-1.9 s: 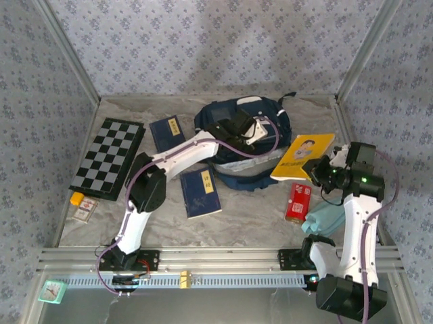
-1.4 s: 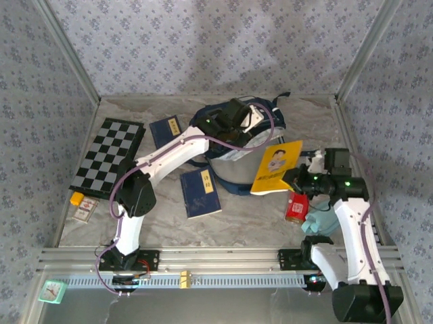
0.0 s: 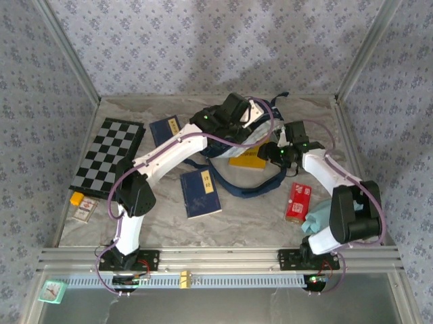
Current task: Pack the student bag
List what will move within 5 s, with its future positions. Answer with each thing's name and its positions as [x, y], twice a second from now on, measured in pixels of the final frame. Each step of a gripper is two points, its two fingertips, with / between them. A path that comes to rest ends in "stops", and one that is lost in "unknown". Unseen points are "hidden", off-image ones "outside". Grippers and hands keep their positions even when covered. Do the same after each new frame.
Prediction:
blue book with yellow label: [201, 192] [201, 192] [201, 192] [201, 192] [201, 192] [201, 192] [201, 192] [198, 193] [195, 193] [193, 193] [190, 193]
robot's left gripper: [244, 127]/[245, 128] [245, 129]/[245, 130] [244, 129]/[245, 130] [243, 128]/[243, 128] [231, 143]/[242, 151] [179, 173]/[196, 172] [173, 188]/[189, 182] [173, 193]/[188, 186] [168, 195]/[183, 188] [171, 200]/[182, 194] [173, 201]/[183, 196]
robot's right gripper: [260, 155]/[270, 159] [253, 173]/[256, 174] [264, 162]/[266, 163] [263, 155]/[270, 157] [271, 162]/[283, 166] [235, 184]/[249, 186] [218, 191]/[233, 192] [210, 193]/[225, 194] [198, 196]/[212, 196] [202, 192]/[213, 192] [193, 190]/[205, 191]

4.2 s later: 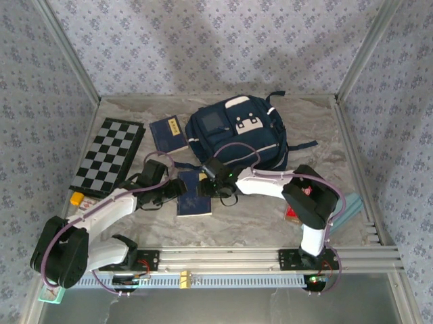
blue book with yellow label: [194, 193] [192, 193] [189, 192] [189, 192] [188, 192] [187, 192] [187, 188] [186, 161] [186, 151] [189, 149] [190, 144]
robot's left gripper: [170, 196]/[183, 189] [173, 200]/[183, 194] [173, 201]/[183, 196] [172, 201]/[182, 196] [172, 201]/[182, 196] [171, 202]/[181, 197] [165, 196]/[176, 189] [166, 182]/[177, 172] [177, 170]/[183, 164] [184, 165]/[185, 164] [183, 161]/[184, 160]
robot's right gripper: [202, 192]/[215, 192] [201, 192]/[213, 192] [192, 189]/[204, 189] [190, 187]/[200, 187] [191, 186]/[196, 186] [194, 188]/[196, 188] [192, 184]/[193, 184] [196, 158]/[196, 158] [197, 148]/[197, 148] [201, 148]/[201, 148] [208, 152]/[220, 157]

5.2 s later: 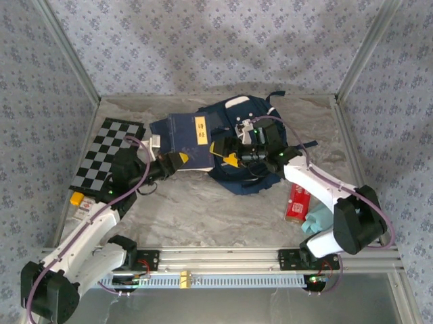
navy backpack: [239, 142] [239, 142] [239, 142] [239, 142] [239, 142] [239, 142] [238, 141] [235, 139] [230, 144] [227, 147] [227, 147]
blue book with yellow label: [191, 142] [198, 135] [202, 137] [219, 141] [247, 147] [276, 158] [293, 164] [294, 162] [282, 165] [254, 164] [239, 159]
robot's left gripper: [186, 158]/[187, 157] [194, 151]/[195, 150] [196, 154]/[197, 153] [195, 158]/[201, 155] [203, 160]/[218, 165] [226, 159]/[240, 172] [241, 154]/[251, 168] [245, 157]/[245, 158] [231, 139]/[232, 139] [227, 137]/[227, 137] [226, 136]/[227, 136]
robot's right gripper: [211, 150]/[224, 159] [207, 139]/[213, 149] [211, 144]/[214, 148] [217, 151]/[217, 152] [255, 155]/[255, 156] [288, 170]/[288, 171] [296, 172]/[297, 173] [296, 172]/[297, 173] [296, 169]/[297, 170] [253, 170]/[254, 171] [247, 158]/[254, 163]

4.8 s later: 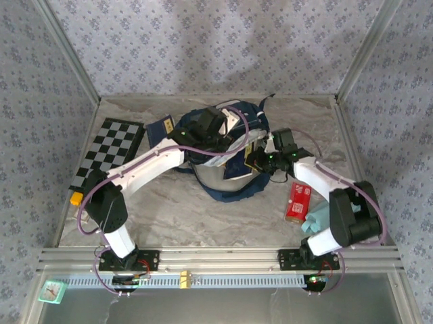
blue book with yellow label: [239, 159] [239, 159] [239, 158] [238, 156] [237, 155] [238, 155] [239, 155] [242, 149] [242, 148] hidden hidden
robot's left gripper: [226, 137]/[227, 137] [226, 136]/[227, 136] [229, 137]/[229, 137] [230, 135]/[230, 135] [231, 135]/[232, 136] [231, 135]/[232, 135] [232, 135]/[232, 135] [236, 136]/[236, 136] [236, 136]/[237, 137] [219, 146]/[230, 151] [156, 156]/[170, 152]
robot's right gripper: [246, 162]/[247, 163] [252, 161]/[263, 165] [246, 183]/[248, 184] [244, 180]/[244, 180] [242, 176]/[247, 177] [238, 171]/[246, 173] [241, 180]/[242, 181] [241, 168]/[242, 168] [244, 172]/[250, 172] [254, 174]/[266, 175] [199, 166]/[211, 164]

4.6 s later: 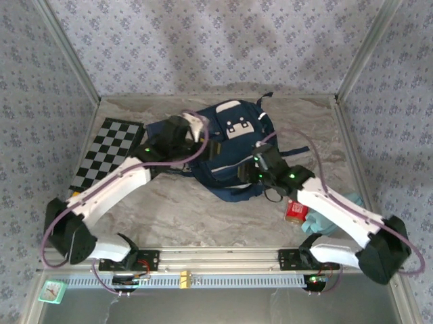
blue book with yellow label: [163, 137] [163, 137] [163, 137] [163, 137] [164, 140] [165, 151] [165, 162] [166, 168] stops
robot's left gripper: [204, 142]/[217, 146] [149, 162]/[163, 156] [139, 168]/[152, 160] [143, 161]/[154, 153] [147, 157]/[159, 150] [153, 156]/[161, 151] [155, 170]/[163, 166] [144, 183]/[155, 176] [150, 181]/[159, 174] stops
robot's right gripper: [243, 171]/[255, 171] [190, 164]/[202, 162] [171, 158]/[180, 157] [179, 147]/[188, 146] [178, 146]/[188, 145] [174, 146]/[183, 145] [181, 158]/[184, 157] [180, 177]/[188, 175] [177, 174]/[187, 173] [172, 171]/[182, 170] [166, 168]/[175, 168]

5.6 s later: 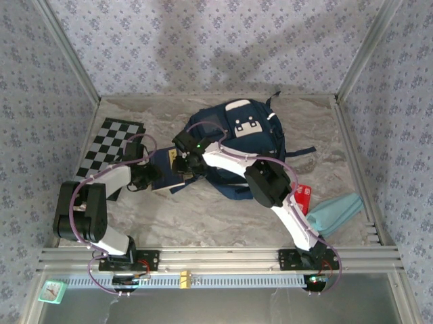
blue book with yellow label: [166, 169] [166, 169] [166, 168] [164, 167] [166, 156] [179, 138] [201, 136] [209, 137] [209, 134] [213, 133] [216, 131]
robot's left gripper: [151, 182]/[160, 176] [151, 182]/[160, 176] [151, 182]/[160, 176] [151, 182]/[160, 176] [142, 177]/[154, 168] [149, 155]/[160, 143] [182, 151]/[191, 144] [189, 147]/[196, 141] [191, 144]/[197, 138] [193, 139]/[194, 138] [205, 139]/[206, 138]
robot's right gripper: [177, 172]/[188, 172] [172, 173]/[183, 173] [172, 170]/[180, 170] [171, 168]/[174, 168] [171, 163]/[171, 163] [191, 138]/[191, 138] [210, 141]/[211, 141] [217, 142]/[217, 142] [217, 139]/[217, 139] [219, 141]/[219, 141] [218, 142]/[226, 148]

